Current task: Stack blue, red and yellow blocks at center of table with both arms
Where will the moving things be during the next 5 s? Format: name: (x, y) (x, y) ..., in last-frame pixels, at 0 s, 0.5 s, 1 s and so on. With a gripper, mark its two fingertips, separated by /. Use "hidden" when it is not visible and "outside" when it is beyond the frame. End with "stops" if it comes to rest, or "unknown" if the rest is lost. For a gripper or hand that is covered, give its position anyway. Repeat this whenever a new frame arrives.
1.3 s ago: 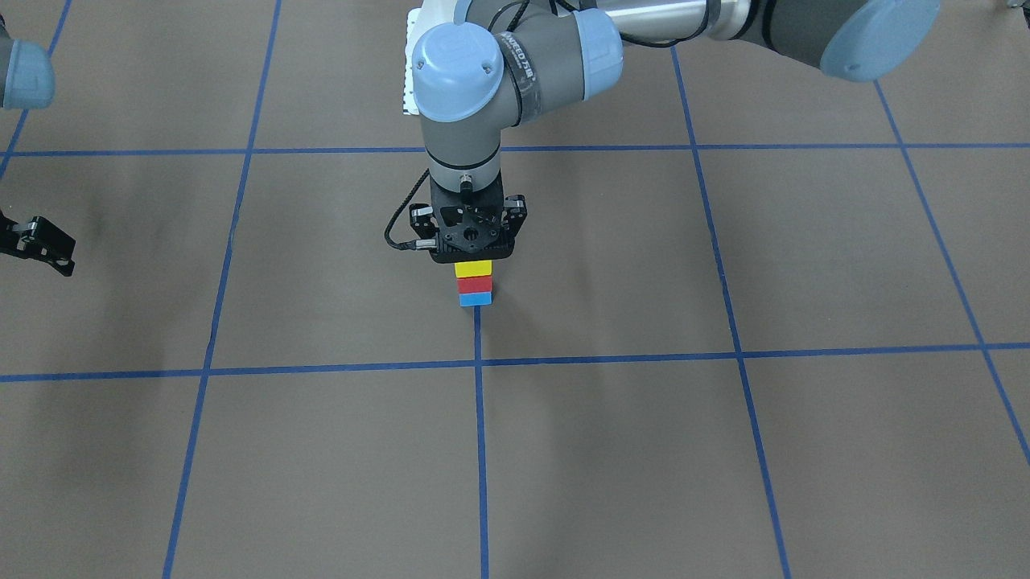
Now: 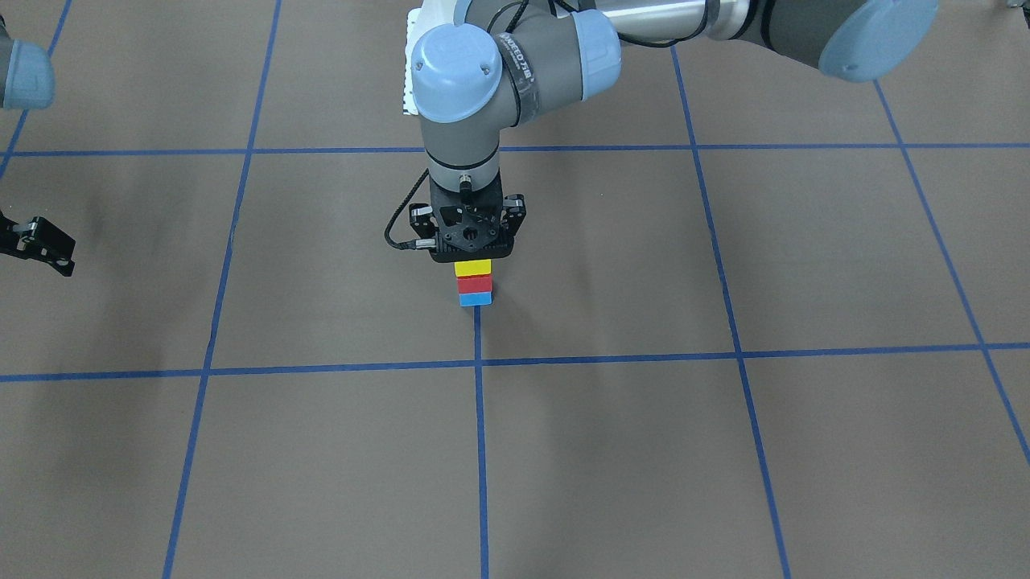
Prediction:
robot's left gripper: (489, 252)/(453, 255) (489, 252)/(453, 255) (489, 252)/(454, 256) (495, 251)/(448, 256) (502, 243)/(439, 248) (586, 214)/(522, 212) (797, 210)/(731, 199) (967, 227)/(904, 214) (1024, 219)/(964, 207) outside/(995, 204) outside/(1001, 206)
robot's right gripper: (74, 271)/(4, 273) (74, 271)/(3, 273) (74, 271)/(3, 273) (74, 271)/(4, 273) (74, 271)/(3, 273) (69, 271)/outside (24, 261)/outside outside outside outside outside

